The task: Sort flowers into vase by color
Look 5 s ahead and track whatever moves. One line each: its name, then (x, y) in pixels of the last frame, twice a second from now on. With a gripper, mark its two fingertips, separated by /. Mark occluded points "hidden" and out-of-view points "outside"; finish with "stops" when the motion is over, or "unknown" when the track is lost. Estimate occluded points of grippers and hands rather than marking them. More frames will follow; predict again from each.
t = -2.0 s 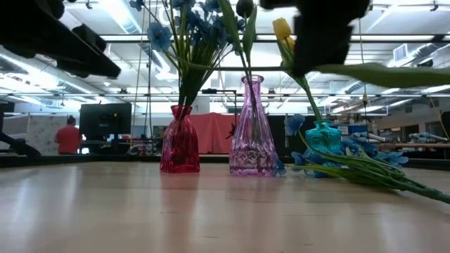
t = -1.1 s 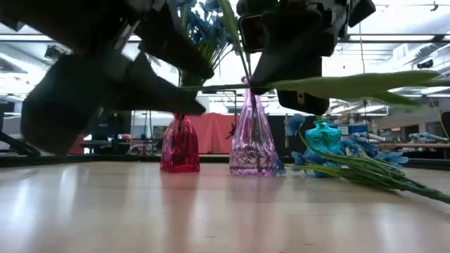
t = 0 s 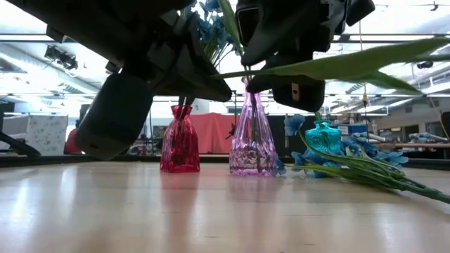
dark tulip with long green leaves: (352, 68) (345, 55) (332, 24) hidden hidden (265, 12) (266, 15) (271, 20) (275, 26) (270, 30) (258, 32)
robot's left gripper: (228, 94)/(228, 94) (227, 105)/(227, 106) (256, 83)/(256, 84) outside outside outside outside outside outside outside outside
robot's right gripper: (246, 60)/(251, 85) outside/(272, 28) (367, 38)/(360, 62) outside/(386, 22) outside outside outside outside outside outside outside

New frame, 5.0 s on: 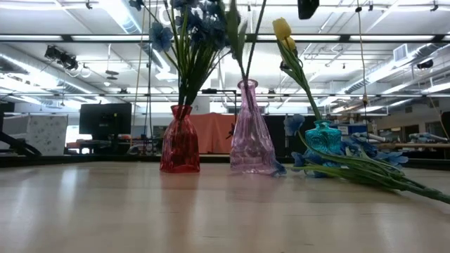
dark tulip with long green leaves: (257, 32) (262, 39) (253, 42) (246, 53) (244, 63) (249, 64) stops
purple glass vase: (252, 133) (252, 134) (251, 134) (245, 134) stops
robot's left gripper: outside outside outside outside outside outside outside outside (141, 50)/(138, 39) (141, 60)/(138, 51) (137, 65)/(129, 54)
robot's right gripper: outside outside (252, 2)/(253, 4) (238, 53)/(238, 54) (236, 77)/(236, 77) (243, 73)/(246, 76) (275, 42)/(275, 49) (308, 19)/(304, 29) (331, 68)/(326, 79) (368, 99)/(369, 114) (390, 130)/(403, 143)

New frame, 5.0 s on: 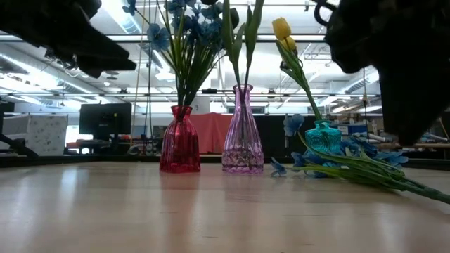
red glass vase: (180, 141) (180, 141) (180, 141) (180, 141) (180, 141) (180, 141) (180, 141) (185, 141) (182, 141) (181, 115) (181, 89)
bunch of blue flowers: (186, 57) (186, 57) (186, 57) (186, 57) (186, 57) (186, 57) (186, 57) (191, 56) (188, 53) (187, 39) (186, 24)
bunch of blue flowers: (356, 164) (355, 165) (331, 133) (293, 79) (283, 28) hidden hidden hidden hidden hidden hidden
robot's left gripper: (137, 65)/(129, 54) (119, 98)/(109, 93) (105, 109)/(85, 97) (104, 120)/(87, 109) (126, 104)/(114, 96) (144, 111)/(134, 105) (174, 121)/(173, 120) (190, 146)/(192, 146) (184, 146)/(183, 146) (174, 134)/(167, 126) (182, 107)/(171, 94)
robot's right gripper: (390, 130)/(403, 143) (389, 187)/(415, 192) (407, 197)/(413, 197) (371, 131)/(372, 131) (286, 30)/(286, 31) outside outside outside outside outside outside

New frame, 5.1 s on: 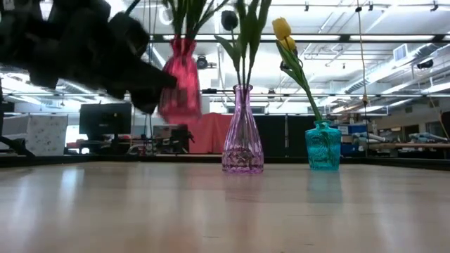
red glass vase: (181, 84) hidden hidden (174, 18) (160, 47) (172, 88) (187, 119) (196, 133) stops
bunch of blue flowers: (186, 21) hidden hidden hidden (165, 12) (180, 24) (196, 36) (210, 42) (205, 44) stops
robot's left gripper: (186, 98)/(175, 85) (195, 14)/outside outside outside (165, 65)/(149, 46) (175, 103)/(166, 88) (192, 126)/(189, 121) (201, 143)/(198, 141) (189, 145)/(182, 143) (159, 106)/(134, 86) (151, 76)/(127, 54)

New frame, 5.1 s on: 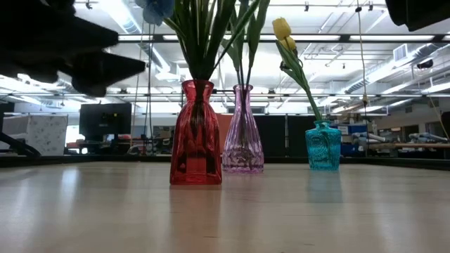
bunch of blue flowers: (201, 44) (198, 44) (194, 45) (210, 45) (214, 45) stops
robot's left gripper: (146, 68)/(120, 43) (127, 55)/(94, 28) (122, 50)/(84, 25) (124, 50)/(91, 26) (139, 39)/(108, 9) outside outside outside outside outside outside

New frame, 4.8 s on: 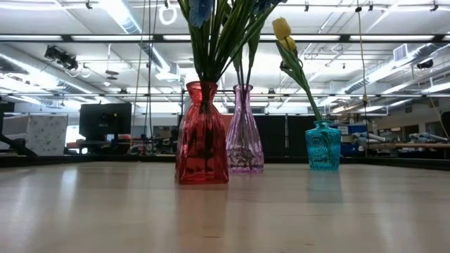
red glass vase: (202, 136) (202, 136) (202, 136) (202, 136) (202, 136) (202, 136) (195, 136) (188, 137) (181, 137) (175, 137) (173, 137)
bunch of blue flowers: (214, 45) (214, 45) (214, 45) (214, 45) (214, 45) (214, 45) (209, 45) (199, 47) (189, 48) (180, 49) (176, 49)
bunch of blue flowers: hidden hidden hidden (115, 5) (115, 30) (126, 33) (138, 35) (141, 37) (144, 38) stops
robot's right gripper: outside outside outside outside/(357, 14) (285, 113)/(287, 131) (220, 132)/(239, 140) (190, 145)/(212, 149) (172, 149)/(200, 151) (170, 138)/(200, 140) (159, 139)/(188, 140) (161, 142)/(185, 142)

